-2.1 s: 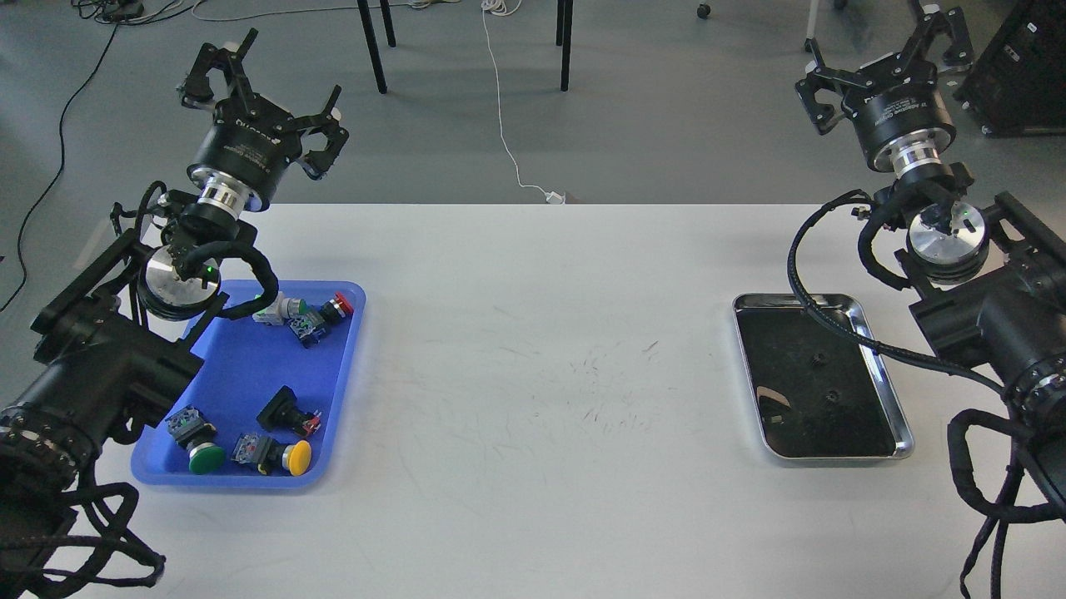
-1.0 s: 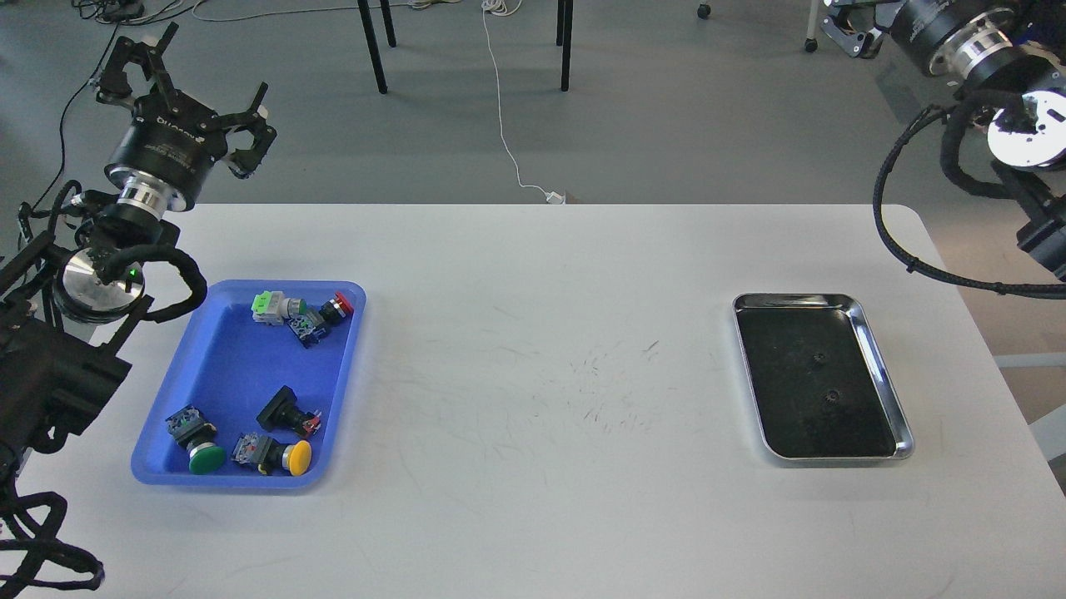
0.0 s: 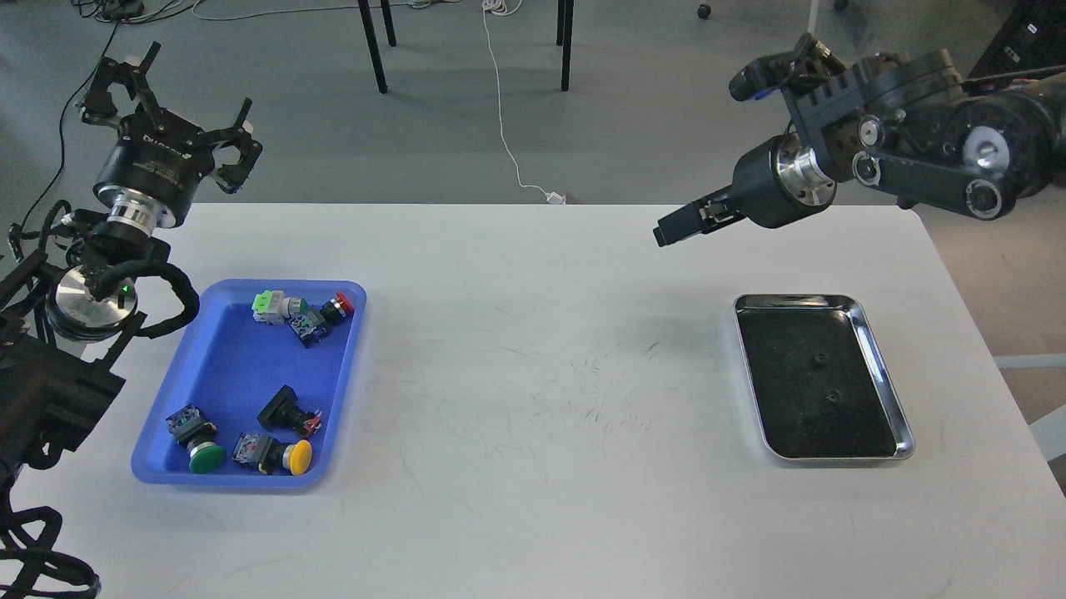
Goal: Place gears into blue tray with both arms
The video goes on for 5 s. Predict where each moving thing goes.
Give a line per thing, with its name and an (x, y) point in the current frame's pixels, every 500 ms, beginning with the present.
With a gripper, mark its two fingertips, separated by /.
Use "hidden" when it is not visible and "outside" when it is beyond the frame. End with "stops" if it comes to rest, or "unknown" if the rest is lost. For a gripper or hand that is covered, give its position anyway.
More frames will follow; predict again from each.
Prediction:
small black gear: (818, 359) (818, 359) (818, 359) (818, 359) (818, 359) (818, 359) (818, 359) (818, 359) (818, 359) (815, 356) (629, 312)
robot's left gripper: (159, 54)/(243, 102) (160, 56)/(244, 103) (153, 56)/(237, 104) (157, 59)/(241, 107) (148, 53)/(232, 102) (135, 48)/(221, 98) (125, 43)/(212, 94) (127, 45)/(214, 95) (120, 45)/(208, 96) (110, 41)/(199, 92) (103, 36)/(193, 88)
robot's right gripper: (672, 245)/(724, 224) (793, 341)/(830, 313) (801, 358)/(835, 337) (819, 365)/(843, 352) (816, 359)/(835, 350) (807, 347)/(819, 342) (792, 327)/(818, 314) (793, 334)/(820, 321) (788, 341)/(809, 330) (793, 335)/(805, 329) (624, 303)/(634, 297)

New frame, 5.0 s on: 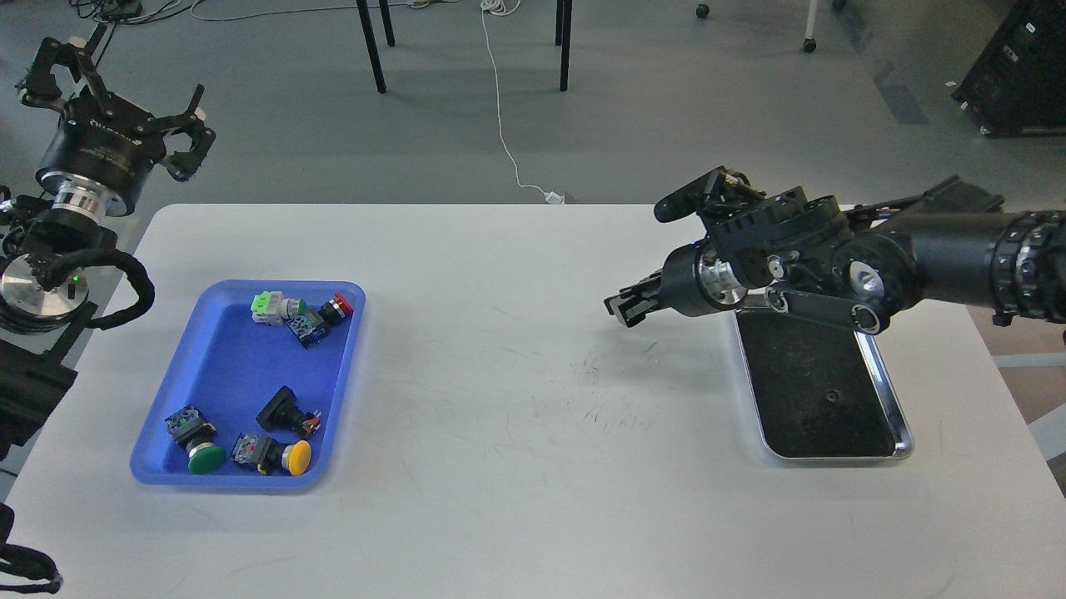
small black gear: (625, 311) (545, 367) (539, 402) (536, 423) (539, 427) (540, 428) (540, 428) (540, 428) (540, 428) (536, 424) (532, 420)
robot's left gripper: (101, 36)/(192, 88) (70, 28)/(164, 83) (68, 31)/(161, 86) (66, 33)/(160, 87) (59, 31)/(153, 86) outside/(224, 50) (482, 112)/(455, 142) (600, 373)/(562, 323) (549, 447)/(530, 402) (564, 445)/(548, 409) (548, 431)/(544, 424)
robot's right gripper: (617, 306)/(628, 299) (541, 368)/(551, 360) (517, 413)/(527, 406) (528, 433)/(543, 420) (508, 421)/(542, 394) (579, 62)/(607, 105) (812, 48)/(766, 123) (916, 156)/(836, 207) (943, 234)/(860, 272) stops

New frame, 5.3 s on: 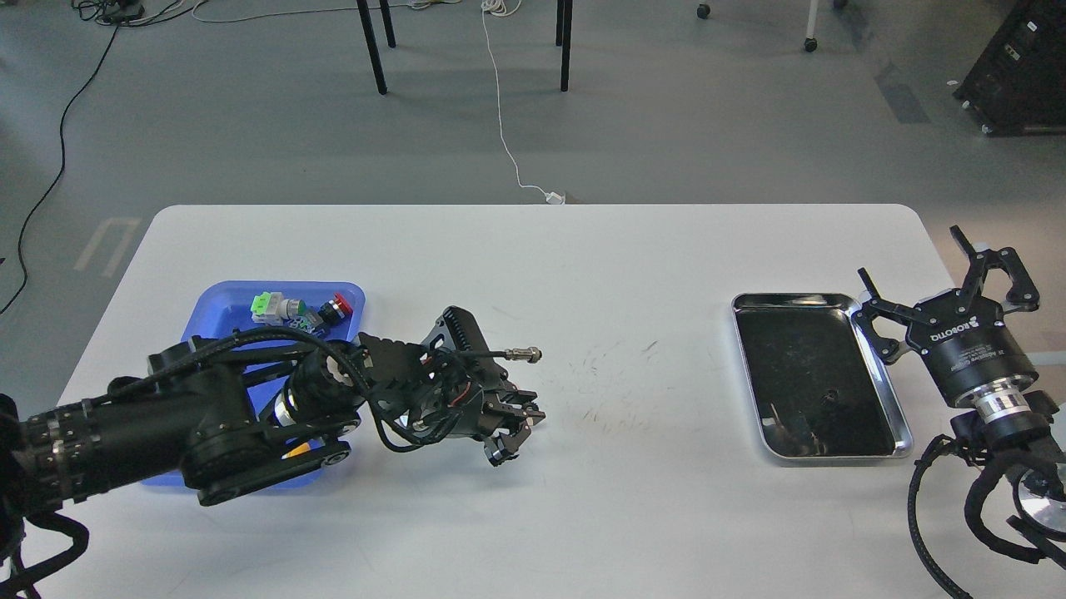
small black gear: (530, 418) hidden hidden (227, 368) stops
robot's left gripper: (539, 414)/(536, 408) (298, 325)/(293, 318) (244, 379)/(217, 351) (271, 261)/(221, 246) (255, 41)/(255, 105) outside/(265, 56) (181, 17)/(260, 77) (177, 13)/(256, 74) (170, 12)/(248, 74) (158, 5)/(238, 68) (155, 3)/(236, 66)
robot's right gripper: (953, 229)/(868, 267) (953, 222)/(867, 261) (971, 215)/(884, 257) outside/(981, 151) (883, 45)/(861, 124) (713, 248)/(766, 246) (766, 370)/(807, 343) (796, 391)/(831, 371) (814, 398)/(833, 387) (822, 400)/(841, 390) (825, 403)/(843, 395)

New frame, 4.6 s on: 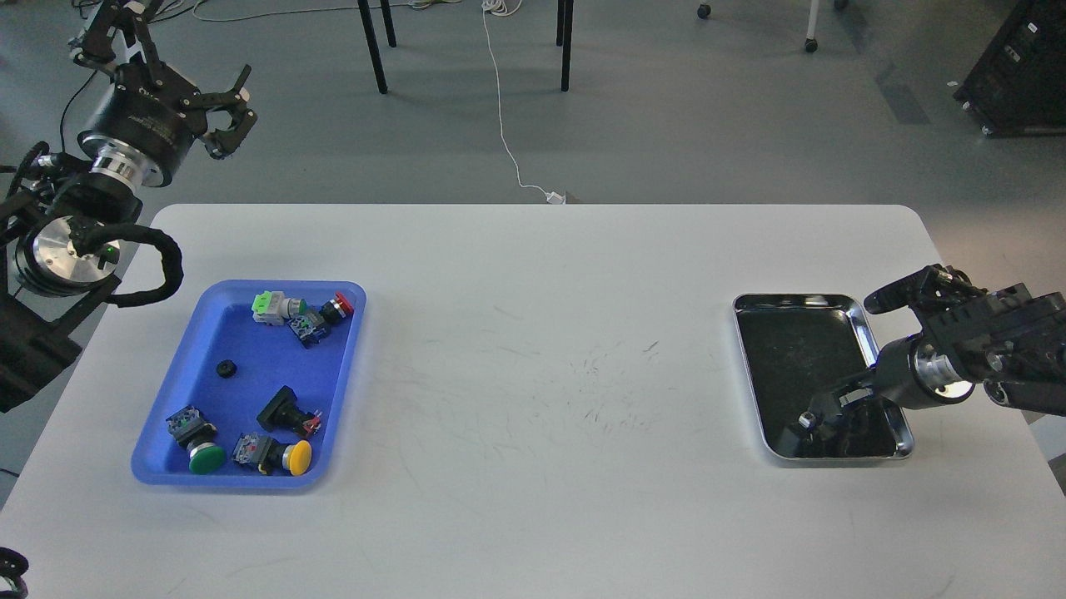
small black gear: (833, 396) (828, 388) (821, 378) (630, 369) (531, 415) (549, 414) (555, 419) (556, 426) (556, 426) hidden (556, 426)
robot's left gripper: (158, 5)/(238, 68) (155, 3)/(236, 66) outside/(221, 61) outside/(223, 60) outside/(219, 64) outside/(214, 60) outside/(200, 56) outside/(306, 55) (512, 127)/(475, 156) (619, 382)/(580, 329) (593, 437)/(574, 393)
robot's right gripper: (823, 401)/(845, 391) (824, 403)/(841, 395) (819, 402)/(827, 398) (637, 366)/(646, 362) (523, 418)/(532, 413) (527, 418)/(559, 406) (475, 380)/(527, 369) (687, 40)/(692, 103) (875, 73)/(818, 139) (939, 151)/(852, 197) (980, 266)/(889, 296)

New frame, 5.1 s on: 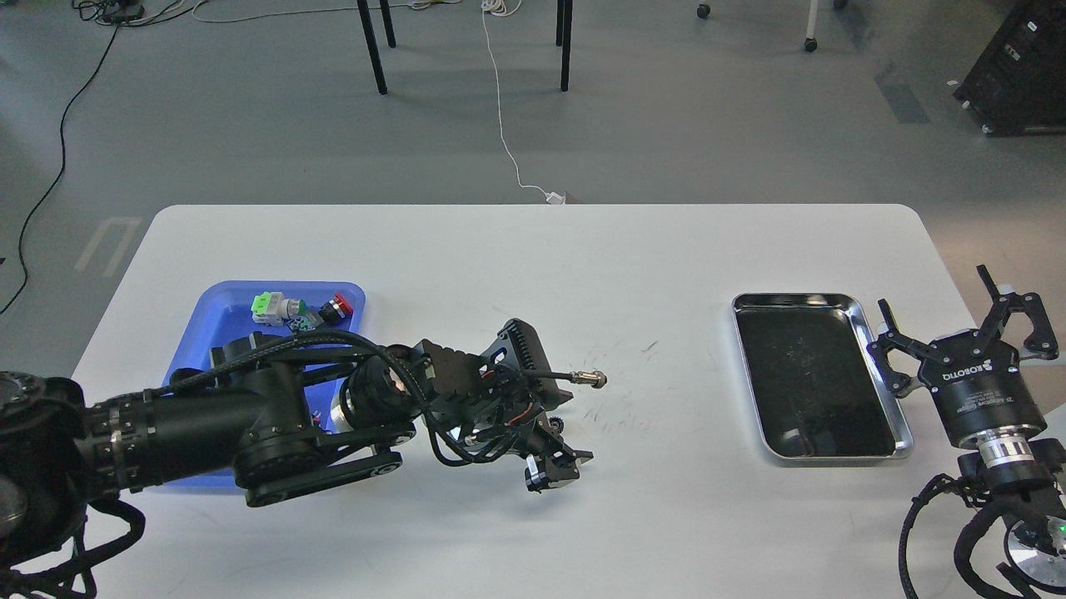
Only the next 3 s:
small black gear: (556, 426) (555, 425) (533, 408) (493, 379) hidden hidden (286, 373)
robot's left gripper: (589, 447)/(573, 407) (568, 441)/(556, 412) (555, 426)/(552, 419) (398, 363)/(394, 356) (294, 359)/(287, 354) (302, 376)/(272, 353) (302, 240)/(247, 233)
robot's right gripper: (980, 268)/(888, 298) (978, 269)/(886, 299) (982, 268)/(891, 298) (983, 263)/(892, 294) (998, 247)/(902, 278) (999, 247)/(902, 278) (1000, 217)/(900, 250)

